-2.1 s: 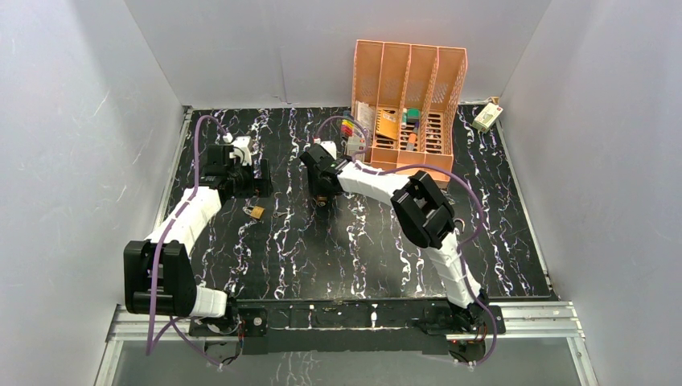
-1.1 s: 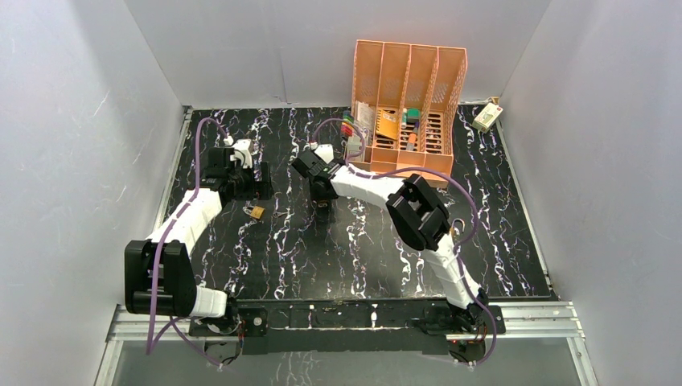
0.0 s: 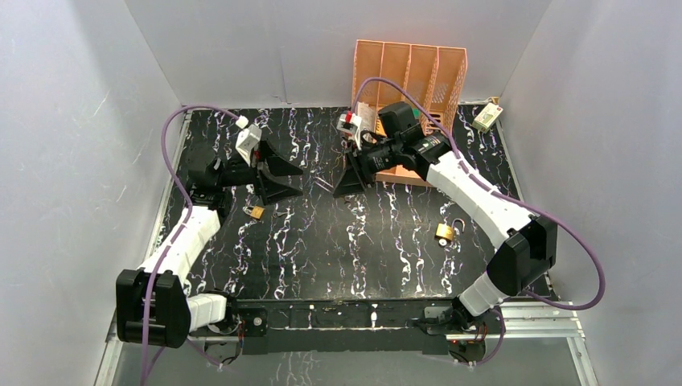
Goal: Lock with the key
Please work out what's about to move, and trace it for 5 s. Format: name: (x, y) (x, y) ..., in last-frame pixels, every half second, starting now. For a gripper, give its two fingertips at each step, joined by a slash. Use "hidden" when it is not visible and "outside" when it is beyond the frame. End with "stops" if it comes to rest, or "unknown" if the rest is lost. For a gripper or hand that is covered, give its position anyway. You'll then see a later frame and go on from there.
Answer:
small long-shackle brass padlock: (331, 190) (330, 189) (329, 189) (329, 187) (331, 167) (332, 152) (334, 145) (344, 137) (348, 136) (340, 146) (335, 150)
small silver key: hidden hidden (343, 203) (342, 199) (345, 173) (347, 155) (347, 148) hidden hidden hidden hidden
robot's left gripper: (302, 172)/(302, 190) (312, 176)/(310, 192) (318, 177)/(317, 187) (318, 179)/(318, 179) (319, 157)/(319, 157) (315, 141)/(315, 141) (315, 143)/(315, 143) (315, 143)/(315, 143) (311, 133)/(312, 156) (313, 142)/(309, 158) (322, 140)/(322, 154)
robot's right gripper: (333, 194)/(335, 188) (332, 193)/(333, 187) (330, 192)/(331, 186) (329, 190)/(330, 183) (350, 168)/(361, 139) (346, 166)/(354, 131) (338, 163)/(340, 136) (336, 151)/(336, 148) (345, 141)/(345, 141) (367, 134)/(367, 134) (347, 147)/(347, 146)

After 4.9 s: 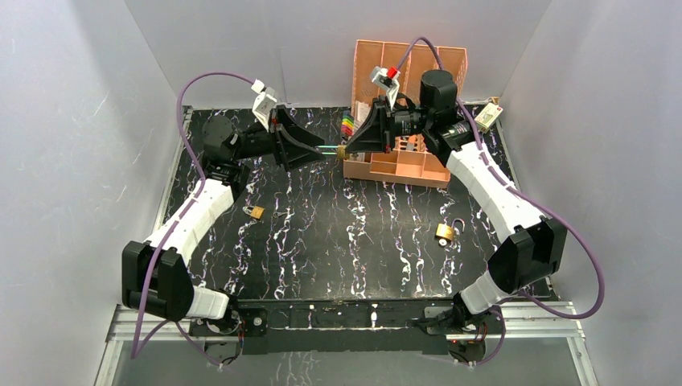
small long-shackle brass padlock: (336, 150) (335, 150) (334, 150) (334, 150) (334, 151) (331, 150) (327, 148) (326, 148) (325, 148) (323, 150) (305, 144)
robot's left gripper: (324, 142)/(325, 154) (325, 148)/(325, 153) (324, 154)/(324, 154) (327, 154)/(327, 154) (327, 154)/(327, 154) (323, 152)/(323, 152) (318, 151)/(318, 151) (317, 152)/(317, 152) (316, 152)/(316, 152) (313, 152)/(313, 152) (291, 145)/(291, 145)
robot's right gripper: (345, 147)/(345, 146) (345, 146)/(345, 146) (344, 147)/(344, 147) (341, 146)/(341, 146) (336, 146)/(336, 146) (379, 130)/(385, 109) (361, 148)/(361, 148) (339, 162)/(344, 142) (335, 155)/(336, 146) (334, 152)/(334, 152) (353, 149)/(353, 149)

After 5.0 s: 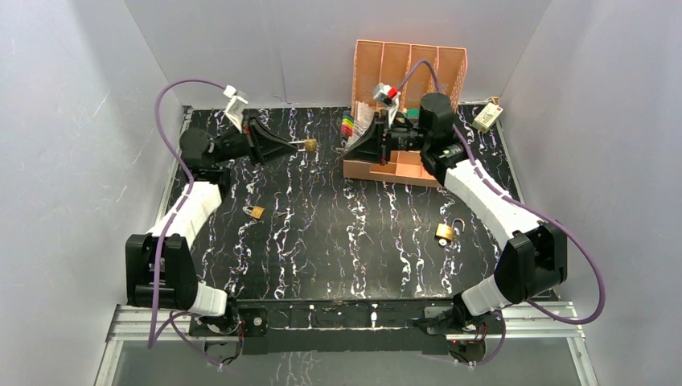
small long-shackle brass padlock: (306, 144) (298, 141) (311, 182) (314, 200) (315, 206) (317, 210) (313, 209) (310, 208) stops
small silver key: (341, 152) (361, 151) hidden hidden hidden hidden hidden hidden (332, 215) stops
robot's left gripper: (298, 148)/(298, 148) (291, 145)/(291, 145) (310, 184)/(310, 184) (309, 206)/(309, 206) (312, 206)/(312, 206) (315, 209)/(315, 209) (308, 208)/(315, 211) (291, 194)/(311, 200) (282, 175)/(302, 180) (287, 179)/(289, 180) (277, 175)/(296, 178)
robot's right gripper: (344, 153)/(344, 153) (364, 150)/(364, 150) (339, 198)/(339, 198) (337, 208)/(337, 208) (325, 211)/(325, 211) (330, 215)/(331, 215) (325, 216)/(337, 215) (337, 193)/(360, 192) (425, 186)/(425, 186) (432, 203)/(459, 217) (433, 228)/(459, 241)

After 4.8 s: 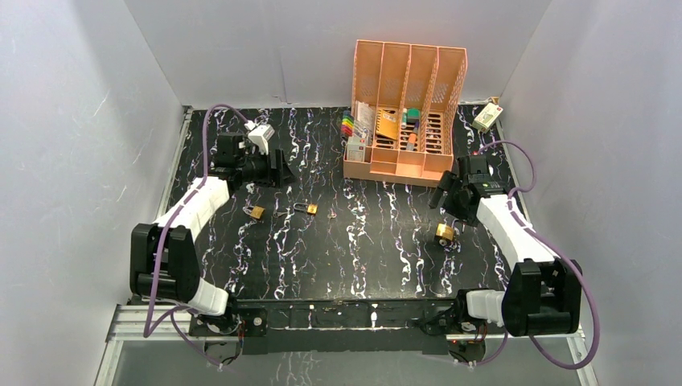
large brass padlock: (448, 231) (448, 231) (448, 231) (417, 207) (375, 195) (351, 216) (347, 218) (344, 219) (343, 217) (341, 209) (340, 180)
robot's left gripper: (280, 177)/(296, 180) (277, 175)/(296, 178) (276, 175)/(295, 178) (277, 175)/(296, 178) (294, 177)/(306, 184) (315, 178)/(316, 201) (329, 185)/(322, 212) (330, 200)/(325, 214) (328, 209)/(328, 209) (328, 203)/(328, 203) (334, 190)/(334, 190)
robot's right gripper: (434, 206)/(461, 220) (433, 231)/(459, 244) (438, 230)/(458, 240) (439, 226)/(455, 232) (392, 194)/(405, 193) (356, 201)/(359, 196) (344, 223)/(344, 217) (341, 221)/(341, 215) (339, 220)/(339, 215) (337, 214)/(339, 207) (339, 176)/(356, 159)

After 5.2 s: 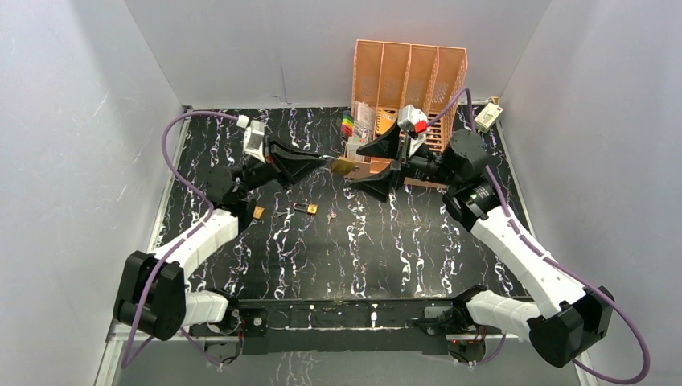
large brass padlock: (339, 165) (336, 160) (335, 159) (334, 154) (334, 154) (332, 154) (340, 161) (346, 168) stops
robot's left gripper: (326, 158)/(326, 158) (319, 153)/(319, 153) (318, 151)/(318, 151) (317, 145)/(317, 146) (317, 145)/(317, 145) (316, 144)/(316, 144) (316, 139)/(313, 170) (322, 152)/(317, 162) (324, 161)/(319, 168) (330, 168)/(327, 172) (328, 170)/(328, 170)
robot's right gripper: (349, 181)/(357, 150) (349, 178)/(353, 148) (347, 170)/(349, 151) (344, 174)/(344, 154) (341, 170)/(340, 153) (339, 160)/(339, 157) (351, 163)/(350, 160) (357, 172)/(355, 170) stops

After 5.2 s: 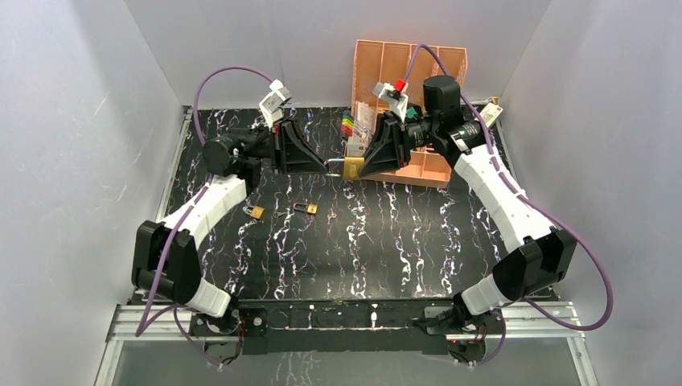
large brass padlock: (347, 167) (350, 167) (353, 166) (355, 163) (355, 164) (358, 162) (358, 162) (357, 163) (355, 160) (352, 155) (351, 152)
robot's left gripper: (329, 169)/(329, 169) (332, 170)/(332, 170) (335, 169)/(335, 169) (340, 167)/(340, 167) (343, 167)/(343, 167) (345, 167)/(345, 167) (346, 165)/(346, 165) (346, 165)/(346, 165) (346, 166)/(346, 166) (347, 162)/(347, 162) (347, 158)/(347, 158)
robot's right gripper: (357, 171)/(356, 168) (359, 170)/(357, 168) (361, 169)/(359, 166) (361, 167)/(359, 165) (360, 169)/(358, 166) (360, 168)/(358, 166) (364, 165)/(363, 162) (363, 165)/(361, 163) (361, 167)/(360, 165) (357, 161)/(358, 158) (354, 156)/(356, 153)

